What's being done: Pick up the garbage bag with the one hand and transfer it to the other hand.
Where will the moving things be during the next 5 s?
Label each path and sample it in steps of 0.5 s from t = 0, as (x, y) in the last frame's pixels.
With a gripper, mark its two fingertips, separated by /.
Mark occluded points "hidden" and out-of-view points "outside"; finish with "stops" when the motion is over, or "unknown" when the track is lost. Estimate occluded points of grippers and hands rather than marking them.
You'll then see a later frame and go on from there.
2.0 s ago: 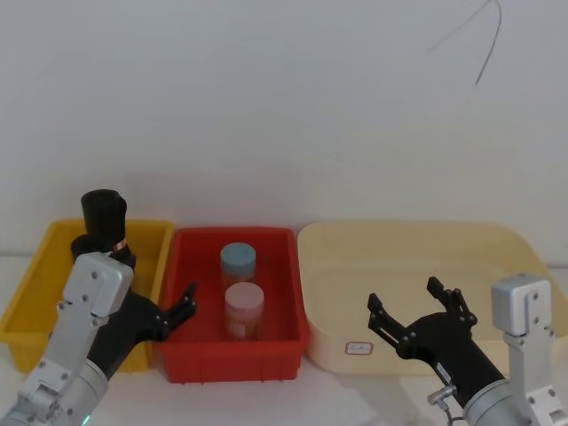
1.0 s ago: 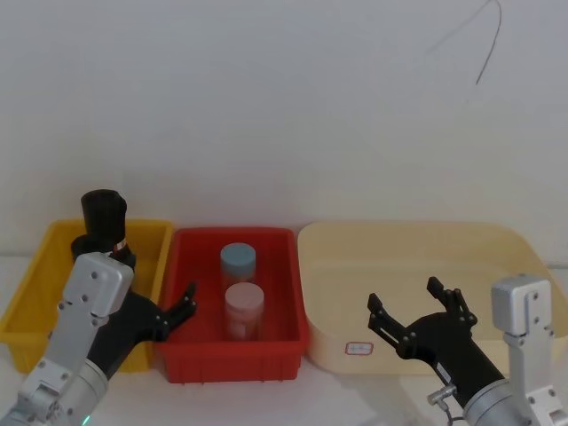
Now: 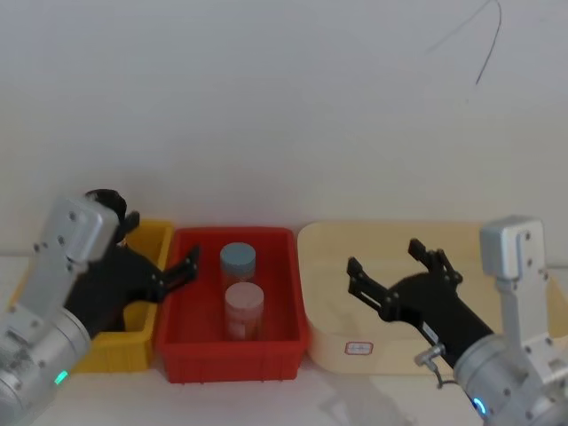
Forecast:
left gripper: (134, 217)/(195, 251) (81, 186)/(146, 224) (10, 218)/(75, 250) (0, 231)/(59, 261) (41, 239)/(91, 279) (60, 246)/(112, 279) (77, 254)/(124, 282) (87, 254)/(132, 280) (92, 253)/(135, 278) (94, 254)/(134, 276) (96, 258)/(129, 274)
right gripper: (352, 264)/(414, 245) (318, 233)/(382, 215) (267, 243)/(327, 223) (226, 266)/(284, 244) (205, 291)/(260, 264) (202, 302)/(256, 275) (206, 304)/(258, 279) (212, 304)/(263, 279) (213, 311)/(264, 286) (217, 314)/(258, 293) (220, 313)/(253, 296)

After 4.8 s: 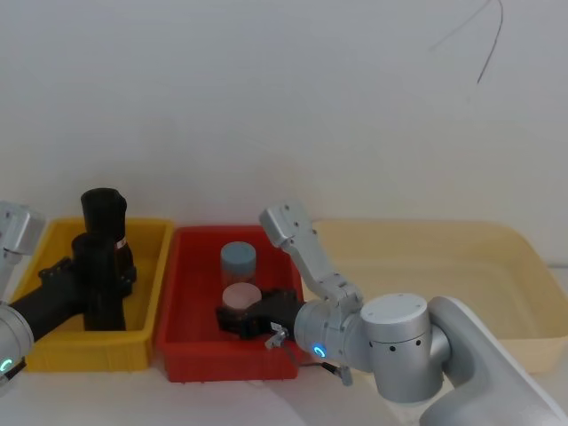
black garbage bag roll: (98, 291) (97, 290) (96, 289) (96, 289) (96, 285) (107, 234) (160, 195) (222, 162) (269, 152) (306, 157) (329, 165)
jar with pink lid: (241, 313) (241, 313) (241, 313) (241, 313) (241, 308) (247, 264) (308, 229) (381, 200) (430, 204) (463, 230) (460, 252)
left gripper: (96, 256)/(131, 274) (97, 259)/(126, 274) (98, 260)/(123, 273) (98, 260)/(123, 273) (98, 255)/(123, 269) (107, 202)/(135, 215) (161, 163)/(188, 178) (226, 130)/(250, 146) (275, 120)/(297, 137) (313, 126)/(333, 142) (336, 134)/(356, 150)
right gripper: (220, 313)/(253, 296) (221, 313)/(253, 296) (221, 313)/(253, 296) (221, 313)/(253, 296) (220, 309)/(253, 291) (225, 264)/(259, 247) (286, 229)/(320, 213) (360, 199)/(395, 184) (409, 202)/(443, 188) (442, 227)/(475, 214) (438, 242)/(477, 228)

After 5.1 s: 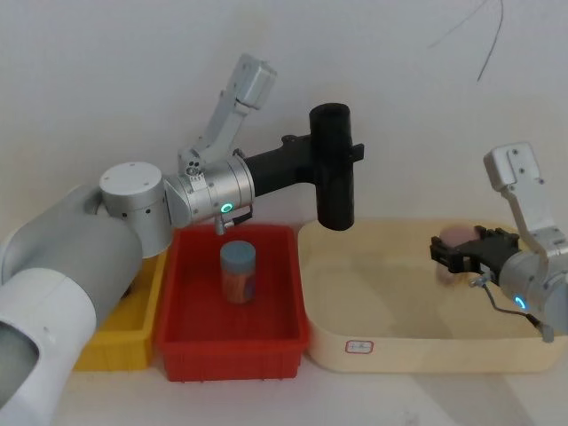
jar with pink lid: (457, 256) (457, 300) stops
left gripper: (340, 136)/(359, 152) (346, 140)/(366, 156) (347, 141)/(367, 157) (348, 142)/(367, 158) (348, 142)/(367, 158) (348, 142)/(367, 158) (348, 142)/(367, 158) (348, 142)/(367, 158) (348, 142)/(367, 158) (348, 142)/(367, 158) (344, 141)/(372, 161)
right gripper: (435, 244)/(476, 231) (424, 249)/(481, 233) (395, 243)/(449, 224) (366, 236)/(417, 214) (338, 221)/(389, 198) (326, 214)/(375, 190) (317, 211)/(366, 187) (309, 207)/(356, 184) (310, 203)/(347, 185) (312, 199)/(342, 185) (312, 199)/(342, 185)

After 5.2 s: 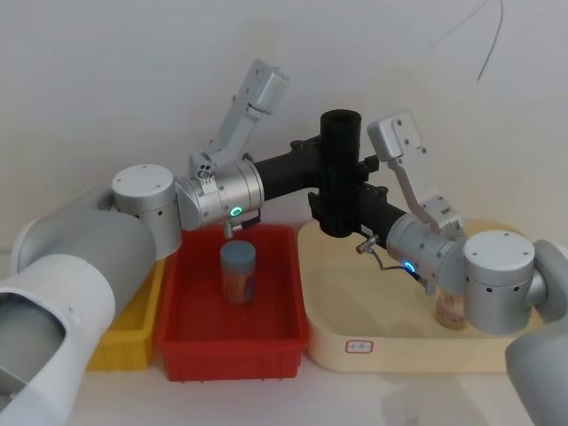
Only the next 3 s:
black garbage bag roll: (340, 173) (359, 172) (413, 186) (400, 234) (390, 273) (388, 281) (386, 289)
right gripper: (312, 199)/(342, 185) (332, 198)/(362, 184) (387, 210)/(418, 198) (403, 222)/(444, 209) (415, 231)/(465, 218) stops

